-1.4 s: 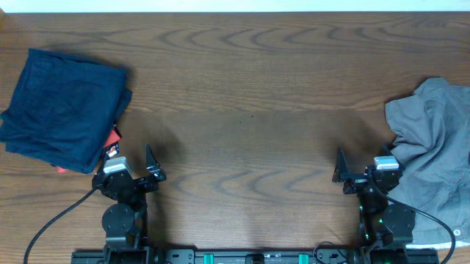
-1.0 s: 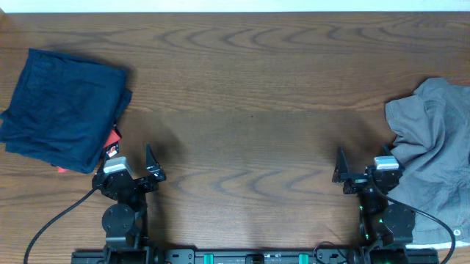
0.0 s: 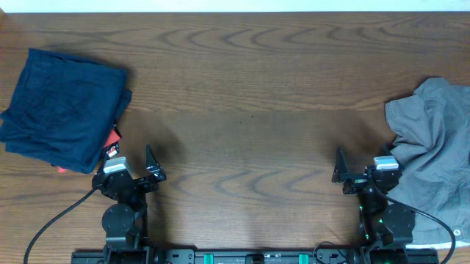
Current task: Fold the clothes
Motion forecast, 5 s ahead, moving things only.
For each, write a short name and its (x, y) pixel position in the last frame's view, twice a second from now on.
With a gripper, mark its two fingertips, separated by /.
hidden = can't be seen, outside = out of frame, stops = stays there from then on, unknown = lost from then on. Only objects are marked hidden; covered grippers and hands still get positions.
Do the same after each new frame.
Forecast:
grey shorts: (436, 160) (432, 163) (428, 166) (424, 169) (420, 148) (416, 127) (414, 120) (413, 119) (393, 111) (341, 111) (341, 111)
robot's left gripper: (110, 155)/(148, 146) (118, 157)/(155, 150) (114, 150)/(153, 142) (134, 146)/(170, 141) (136, 148)/(171, 143) (136, 148)/(171, 143) (136, 148)/(171, 143) (136, 148)/(171, 143) (136, 148)/(171, 143) (136, 148)/(172, 143) (165, 131)/(196, 125)
robot's right gripper: (339, 148)/(380, 145) (345, 146)/(385, 147) (368, 123)/(411, 131) (375, 103)/(410, 110) (399, 122)/(403, 123) (427, 31)/(431, 34) (376, 92)/(408, 109) (352, 129)/(375, 138) (315, 108)/(315, 108) (271, 101)/(284, 102) (369, 104)/(392, 117)

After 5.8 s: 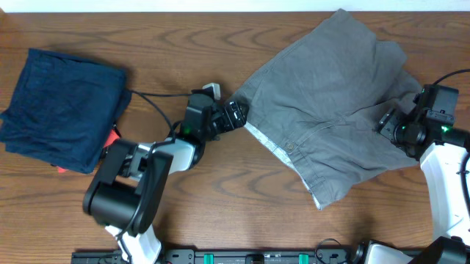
grey shorts: (341, 111) (326, 105) (299, 95) (291, 95) (291, 96) (292, 95) (287, 96) (288, 97) (290, 96) (282, 94) (274, 93)
robot's left gripper: (227, 111)/(247, 105) (237, 98)/(238, 97) (184, 55)/(203, 40) (199, 161)/(225, 145) (237, 163)/(238, 163) (227, 145)/(227, 145) (218, 153)/(219, 152) (210, 173)/(211, 173) (201, 123)/(202, 123) (198, 112)/(201, 110) (182, 97)/(196, 83)
robot's right gripper: (380, 122)/(404, 138) (380, 124)/(403, 140) (378, 125)/(403, 142) (379, 134)/(405, 150) (378, 139)/(404, 155) (362, 151)/(385, 166) (369, 154)/(369, 154) (396, 133)/(396, 133) (388, 64)/(388, 64) (342, 53)/(342, 53) (325, 62)/(341, 63)

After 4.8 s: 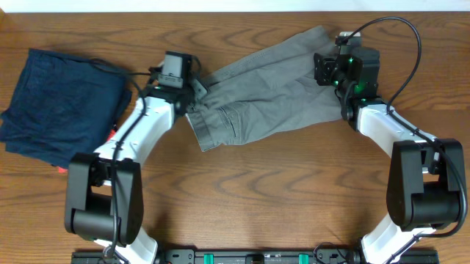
grey shorts: (275, 93) (274, 93) (277, 96) (285, 105) (294, 114) (294, 114) (294, 114) (294, 114) (293, 118) (274, 122) (256, 124)
robot's left gripper: (186, 97)/(201, 85) (182, 125)/(198, 112) (182, 136)/(200, 125) (180, 138)/(202, 127) (180, 137)/(202, 127) (179, 138)/(202, 127) (179, 118)/(209, 107) (199, 125)/(221, 116) (216, 132)/(217, 132) (209, 111)/(210, 111) (206, 109)/(207, 109)
robot's right gripper: (317, 55)/(333, 55) (340, 85)/(352, 87) (342, 114)/(346, 115) (345, 139)/(359, 143) (347, 109)/(358, 112) (343, 70)/(356, 75) (348, 88)/(368, 92) (345, 99)/(364, 102) (311, 111)/(319, 111) (251, 141)/(257, 139) (255, 130)/(265, 127)

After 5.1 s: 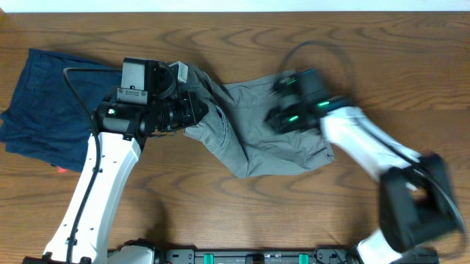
grey shorts: (254, 125) (261, 124) (270, 126) (269, 132) (268, 132) (269, 133) (275, 138) stops
robot's left gripper: (206, 109)/(207, 109) (219, 110)/(220, 110) (279, 116)/(280, 116) (279, 121)/(293, 122) (228, 77)/(243, 75) (222, 110)/(236, 108) (226, 157)/(236, 155) (226, 96)/(253, 97) (244, 98)/(265, 102) (259, 105)/(272, 109) (260, 108)/(276, 113)
robot's right gripper: (269, 120)/(280, 118) (316, 134)/(328, 133) (302, 142)/(311, 141) (305, 140)/(316, 140) (301, 99)/(313, 98) (288, 159)/(301, 159) (311, 94)/(329, 95) (321, 120)/(346, 122) (320, 140)/(343, 146) (323, 141)/(323, 141) (317, 132)/(317, 132)

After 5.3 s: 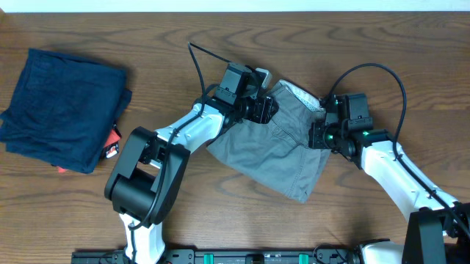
grey shorts: (274, 139) (272, 134) (270, 130) (266, 129) (261, 130) (261, 131) (270, 133) (281, 137) (198, 82) (102, 80) (73, 92)
robot's left gripper: (263, 103)/(278, 108) (270, 109)/(271, 110) (254, 109)/(255, 109) (235, 109)/(236, 109) (207, 111)/(225, 107) (200, 107)/(226, 101) (229, 117)/(244, 114) (251, 121)/(252, 121) (177, 61)/(178, 61) (27, 84)/(28, 84) outside/(18, 98)
robot's right gripper: (311, 132)/(311, 132) (313, 131)/(313, 131) (312, 111)/(312, 111) (302, 109)/(303, 109) (304, 113)/(314, 112) (310, 109)/(327, 107) (310, 115)/(328, 113) stops

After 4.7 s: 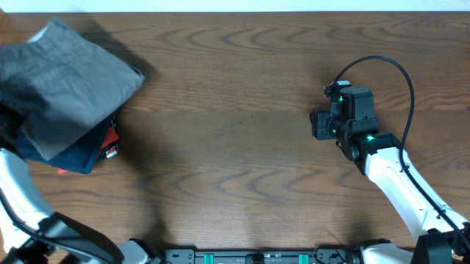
grey shorts: (65, 87) (75, 94) stops
robot's left gripper: (13, 103)/(13, 103) outside/(17, 89) (144, 87)/(174, 79) (148, 127)/(185, 126) (111, 160)/(156, 159) (107, 168)/(153, 166) stops
robot's right gripper: (312, 115)/(330, 114) (309, 113)/(333, 112) (320, 95)/(354, 97) (352, 125)/(385, 137) (379, 123)/(421, 135) (379, 124)/(421, 136) (376, 136)/(417, 147) (356, 142)/(400, 140) (340, 148)/(380, 145) stops

